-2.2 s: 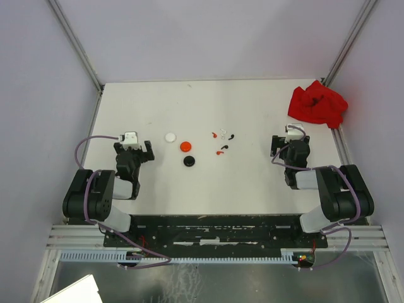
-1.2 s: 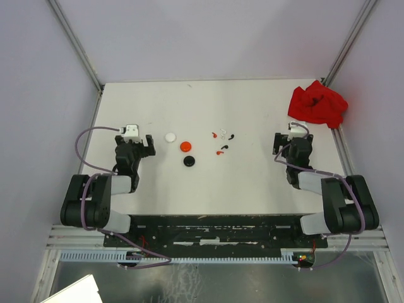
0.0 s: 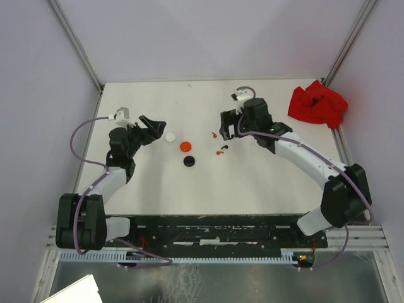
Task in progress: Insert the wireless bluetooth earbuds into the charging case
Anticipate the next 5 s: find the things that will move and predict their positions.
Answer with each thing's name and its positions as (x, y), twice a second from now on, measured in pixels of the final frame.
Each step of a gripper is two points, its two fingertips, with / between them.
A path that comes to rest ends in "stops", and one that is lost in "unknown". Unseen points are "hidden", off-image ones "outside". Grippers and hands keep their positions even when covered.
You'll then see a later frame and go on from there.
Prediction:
white charging case: (170, 137) (170, 137) (170, 137) (170, 137) (170, 137) hidden hidden hidden hidden hidden (208, 144)
robot's left gripper: (151, 129)/(164, 123) (141, 134)/(156, 126) (132, 138)/(147, 128) (125, 138)/(140, 126) (123, 139)/(139, 127) (123, 140)/(139, 128) (123, 140)/(138, 128) (126, 139)/(141, 128) (146, 136)/(159, 128) (175, 137)/(184, 132) (194, 141)/(202, 139)
robot's right gripper: (220, 131)/(238, 125) (188, 140)/(204, 130) (172, 137)/(188, 127) (167, 145)/(182, 136) (164, 142)/(178, 134) (167, 140)/(176, 135) (166, 139)/(175, 134) (169, 134)/(178, 129) (186, 136)/(195, 129) (206, 142)/(213, 133) (204, 147)/(211, 138)

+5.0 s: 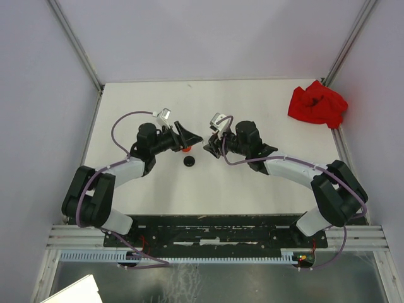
white charging case: (208, 144) (207, 144) (207, 145) (207, 145) (208, 145) (209, 142) (209, 139) (210, 137) (202, 133) (194, 129) (192, 128)
robot's left gripper: (194, 141)/(202, 139) (200, 142)/(206, 140) (203, 142)/(207, 142) (205, 143)/(207, 143) (205, 141)/(206, 141) (205, 141)/(207, 141) (206, 136)/(207, 135) (207, 135)/(208, 134) (203, 131)/(204, 130) (190, 126)/(190, 124) (188, 125)/(188, 123)
robot's right gripper: (204, 147)/(211, 138) (204, 150)/(210, 140) (204, 151)/(209, 142) (204, 151)/(209, 141) (203, 150)/(211, 139) (211, 135)/(227, 123) (216, 137)/(235, 131) (214, 143)/(232, 138) (214, 141)/(232, 136) (218, 132)/(235, 127) (224, 133)/(240, 127)

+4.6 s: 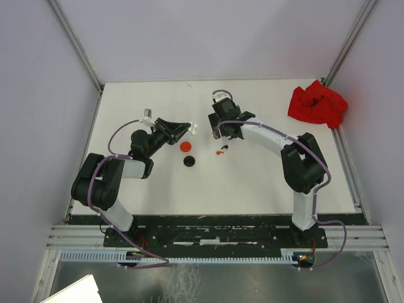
robot's right gripper: (220, 132)/(236, 127) (227, 133)/(243, 128) (228, 134)/(244, 128) (226, 134)/(242, 128) (228, 129)/(243, 124) (224, 125)/(240, 120) (224, 125)/(239, 121) (217, 124)/(229, 121) (216, 126)/(226, 123) (216, 126)/(223, 124) (217, 126)/(222, 125)

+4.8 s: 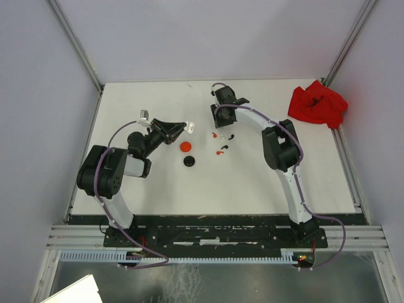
white charging case: (189, 128) (190, 128) (190, 128) (191, 129) (196, 131) (203, 134) (205, 135) (207, 133) (209, 131) stops
white earbud: (219, 130) (219, 130) (219, 129) (220, 129) hidden hidden (212, 123) (211, 124) (210, 125) stops
robot's left gripper: (185, 125)/(185, 123) (185, 125)/(185, 123) (185, 125)/(185, 123) (186, 126)/(185, 124) (193, 128)/(192, 126) (198, 131)/(198, 130) (201, 132)/(201, 130) (202, 131)/(201, 129) (206, 128)/(205, 126) stops
robot's right gripper: (217, 126)/(222, 125) (217, 125)/(220, 124) (218, 125)/(220, 124) (218, 119)/(220, 118) (219, 114)/(220, 113) (219, 116)/(220, 115) (214, 118)/(215, 118) (212, 121)/(213, 120) (211, 123)/(212, 122) stops

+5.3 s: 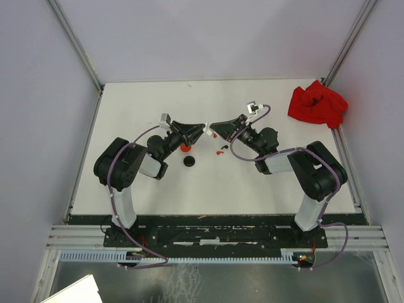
white charging case: (208, 129) (208, 129) (208, 130) (208, 130) (209, 130) (210, 131) (212, 133) (215, 134) (217, 134) (220, 135) (222, 136)
white earbud: (210, 128) (210, 128) (210, 129) (210, 131) (210, 131) (211, 133) (213, 135) (216, 136) (218, 136) (221, 137) (222, 138)
robot's left gripper: (205, 127)/(205, 125) (206, 127)/(205, 125) (206, 127)/(205, 125) (206, 127)/(205, 125) (206, 127)/(205, 125) (206, 129)/(205, 127) (209, 131)/(209, 129) (212, 132)/(212, 130) (216, 131)/(216, 129) (217, 133)/(217, 131) (220, 134)/(220, 132)
robot's right gripper: (211, 126)/(211, 125) (211, 126)/(211, 125) (212, 126)/(213, 126) (212, 126)/(213, 126) (213, 128)/(216, 125) (225, 120)/(237, 118) (225, 136)/(241, 133) (225, 134)/(241, 131) stops

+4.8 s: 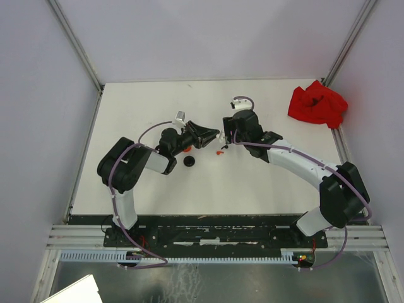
white charging case: (222, 136) (223, 137) (220, 137) (208, 136) (198, 134) stops
white earbud: (222, 138) hidden (216, 139) (208, 138) (199, 136) stops
white earbud: hidden hidden (223, 137) (223, 137) hidden hidden hidden hidden hidden (229, 132) (231, 131)
robot's left gripper: (219, 134)/(219, 132) (220, 134)/(221, 132) (219, 133)/(220, 131) (201, 134)/(201, 132) (194, 132)/(194, 130) stops
robot's right gripper: (227, 134)/(243, 130) (226, 133)/(243, 130) (228, 130)/(245, 126) (226, 133)/(240, 129) (218, 134)/(231, 129) (220, 136)/(232, 130) (221, 138)/(233, 132) (224, 137)/(237, 131) (230, 133)/(243, 127) (232, 127)/(246, 122) (234, 125)/(247, 121)

